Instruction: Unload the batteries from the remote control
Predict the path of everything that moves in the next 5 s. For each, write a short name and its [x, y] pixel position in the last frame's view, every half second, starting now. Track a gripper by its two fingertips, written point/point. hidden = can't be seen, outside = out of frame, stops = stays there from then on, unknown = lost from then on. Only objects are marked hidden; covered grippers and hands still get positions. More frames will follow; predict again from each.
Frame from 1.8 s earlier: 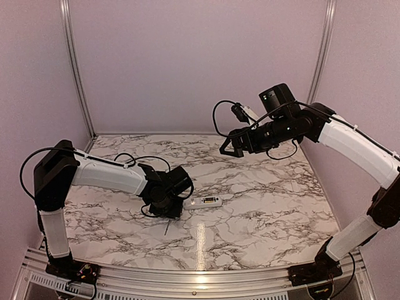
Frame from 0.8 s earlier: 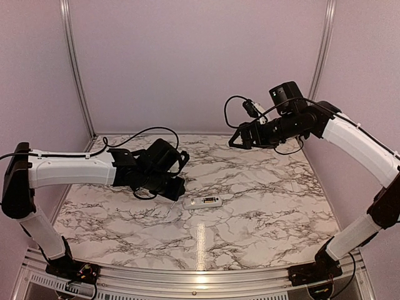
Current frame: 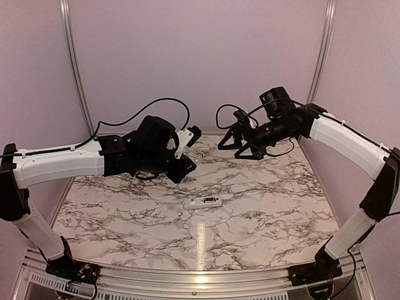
clear-handled screwdriver: [189, 171] [191, 162] [194, 162] [204, 170] [205, 169] [205, 168] [206, 167] [209, 163] [215, 148] [223, 145] [226, 142]
robot's left gripper: [192, 165]/[195, 167] [195, 155]/[198, 157] [199, 155]/[201, 158] [207, 165]/[209, 168] [206, 164]/[208, 168] [206, 165]/[207, 168] [205, 165]/[207, 168] [185, 153]/[199, 174] [153, 150]/[171, 177] [158, 164]/[173, 192] [162, 164]/[175, 191]
robot's right gripper: [219, 147]/[236, 156] [213, 140]/[227, 157] [207, 143]/[218, 160] [202, 151]/[210, 164] [204, 156]/[210, 165] [205, 159]/[209, 165] [206, 162]/[208, 165] [208, 159]/[210, 161] [219, 143]/[221, 145] [230, 142]/[232, 142] [235, 138]/[236, 137]

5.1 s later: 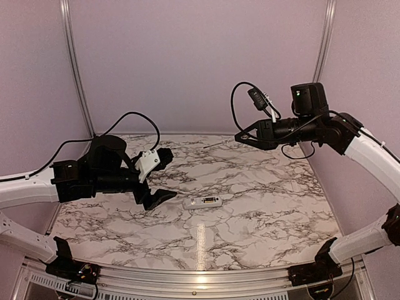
clear-handled screwdriver: [226, 142] [234, 159] [233, 166] [228, 174] [225, 178] [227, 177] [227, 178] [228, 184] [224, 198] stops
white remote control: [202, 202] [202, 202] [202, 202] [202, 202] [202, 202] [202, 202] [201, 203] [199, 212] [199, 220] stops
black and gold battery: [209, 201] [209, 201] [209, 201] [209, 201] [209, 201] [209, 201] [208, 202] [206, 210] [205, 218] stops
robot's left gripper: [164, 167]/[176, 194] [173, 186]/[180, 209] [179, 192]/[186, 213] [182, 193]/[188, 212] [186, 190]/[192, 207] [188, 195]/[192, 211] [189, 200]/[191, 209] [186, 211]/[189, 221] [184, 217]/[188, 228] stops
robot's right gripper: [236, 138]/[237, 138] [240, 154]/[242, 154] [238, 160]/[240, 160] [232, 169]/[234, 169] [227, 173]/[229, 172] [230, 172]/[232, 172] [230, 172]/[232, 172] [232, 178]/[234, 177] [227, 193]/[229, 192] [225, 194]/[227, 193] [223, 196]/[225, 195]

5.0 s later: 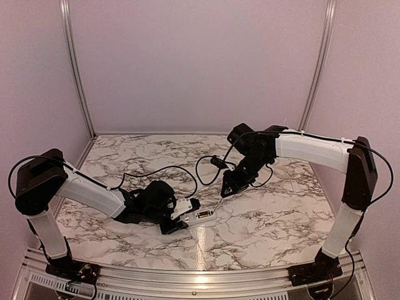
clear-handled screwdriver: [222, 199] [221, 199] [220, 199] [219, 199] [217, 199] [216, 199] [218, 200] [222, 201] [225, 201] [226, 201] [230, 210]
robot's right gripper: [223, 196]/[224, 195] [222, 196]/[224, 195] [221, 195]/[223, 194] [219, 194]/[221, 194] [218, 195]/[219, 194] [215, 195]/[218, 194] [219, 197]/[221, 196] [222, 198]/[224, 197] [225, 200]/[227, 199] [227, 201]/[228, 200] [233, 210]/[234, 209]

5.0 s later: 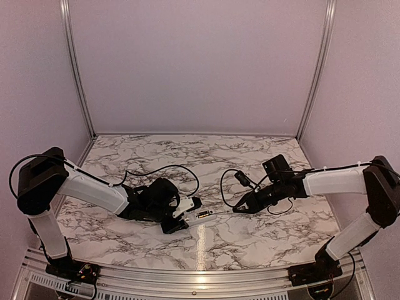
clear-handled screwdriver: [230, 211] [229, 221] [224, 215] [220, 209] [221, 206] [220, 194] [218, 172] [212, 157] stops
black and gold battery: [204, 216] [203, 215] [202, 207] [201, 197] stops
robot's left gripper: [182, 215]/[187, 226] [183, 216]/[187, 226] [183, 216]/[188, 226] [186, 213]/[190, 223] [181, 210]/[188, 226] [172, 186]/[187, 207] [169, 144]/[184, 173] [183, 138]/[189, 171] [199, 145]/[200, 172] [203, 151]/[203, 172] [206, 154]/[206, 164]
robot's right gripper: [233, 212]/[235, 211] [232, 227]/[233, 227] [231, 223]/[232, 222] [218, 211]/[219, 210] [221, 209]/[222, 208] [225, 199]/[227, 198] [220, 176]/[222, 174] [218, 165]/[220, 164] [216, 166]/[218, 165] stops

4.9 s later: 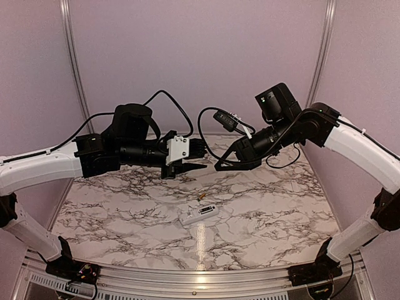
clear-handled screwdriver: [211, 159] [211, 162] [212, 166] [209, 144] [209, 133] [206, 131] [206, 132] [207, 135] [217, 140] [223, 149] [227, 170]
robot's left gripper: [206, 154]/[206, 167] [206, 159]/[206, 163] [207, 163]/[207, 166] [201, 145]/[202, 148] [199, 136]/[201, 139] [199, 134]/[201, 136] [200, 135]/[201, 137] [194, 126]/[207, 153] [164, 137]/[186, 161] [167, 180]/[181, 205] [176, 210]/[184, 231]
robot's right gripper: [216, 168]/[217, 167] [217, 170]/[218, 169] [209, 161]/[215, 157] [209, 139]/[220, 139] [210, 129]/[217, 133] [211, 128]/[215, 131] [211, 129]/[213, 130] [211, 130]/[212, 131] [224, 136]/[225, 137] [228, 145]/[230, 145] [231, 170]/[232, 168]

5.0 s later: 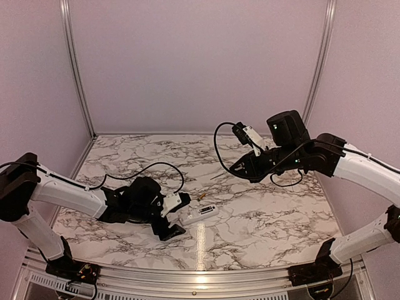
clear-handled screwdriver: [227, 172] [229, 174] [229, 174] [227, 179] [227, 189] [222, 196] [218, 200] [217, 201] stops
robot's left gripper: [176, 211]/[185, 232] [181, 206]/[190, 224] [186, 207]/[192, 222] [187, 211]/[191, 223] [187, 213]/[190, 223] [185, 216]/[189, 225] stops
robot's right gripper: [231, 170]/[233, 169] [232, 172]/[233, 171] [232, 172]/[234, 171] [231, 176]/[233, 175] [230, 187]/[232, 185] [224, 196]/[226, 195] [220, 199]/[221, 197] [217, 201]/[219, 200] stops

